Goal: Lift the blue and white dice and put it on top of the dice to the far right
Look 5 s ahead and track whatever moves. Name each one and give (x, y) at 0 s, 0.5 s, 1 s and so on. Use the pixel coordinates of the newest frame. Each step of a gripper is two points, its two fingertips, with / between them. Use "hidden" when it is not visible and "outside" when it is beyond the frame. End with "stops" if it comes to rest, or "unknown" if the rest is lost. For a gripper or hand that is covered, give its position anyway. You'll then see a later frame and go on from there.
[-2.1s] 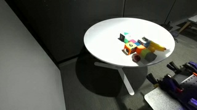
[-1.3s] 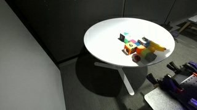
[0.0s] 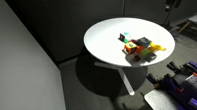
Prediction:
gripper: (176, 8)/(167, 12) (172, 17)/(162, 21) (172, 23)/(161, 26) (172, 26)/(161, 29) (172, 26)/(161, 29) (165, 29)/(155, 32) (158, 33)/(149, 36) (154, 35)/(145, 38) (152, 35)/(143, 38) (152, 36)/(143, 39) (151, 38)/(143, 41)

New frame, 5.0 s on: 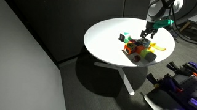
blue and white patterned dice: (144, 42) (144, 42) (144, 42) (144, 43) (143, 43) (145, 40) (144, 36) (140, 31) (137, 29) (136, 29) (135, 29)
gripper: (151, 38)/(143, 41) (151, 39)/(143, 42) (151, 39)/(143, 43) (151, 41)/(143, 44) (148, 42)/(145, 43) (149, 39)/(147, 40) (148, 34)/(147, 35) (144, 29)/(142, 30) (141, 27)/(140, 28) (140, 27)/(138, 28) (139, 27)/(138, 28)

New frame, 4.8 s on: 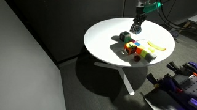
blue and white patterned dice: (135, 29) (135, 29) (134, 29) (133, 30) (130, 29) (128, 29) stops
gripper: (139, 27)/(138, 28) (139, 28)/(138, 28) (138, 28)/(137, 29) (136, 29)/(135, 29) (134, 28)/(132, 29) (131, 27)/(130, 28) (130, 28)/(129, 28) (130, 28)/(128, 29) (132, 26)/(126, 29) (133, 25)/(126, 29) (133, 24)/(126, 28)

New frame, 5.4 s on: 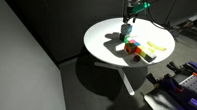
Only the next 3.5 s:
gripper: (134, 23)/(126, 26) (136, 21)/(128, 25) (140, 20)/(132, 23) (145, 18)/(137, 22) (151, 14)/(143, 18) (156, 8)/(147, 12) (159, 0)/(150, 4) outside

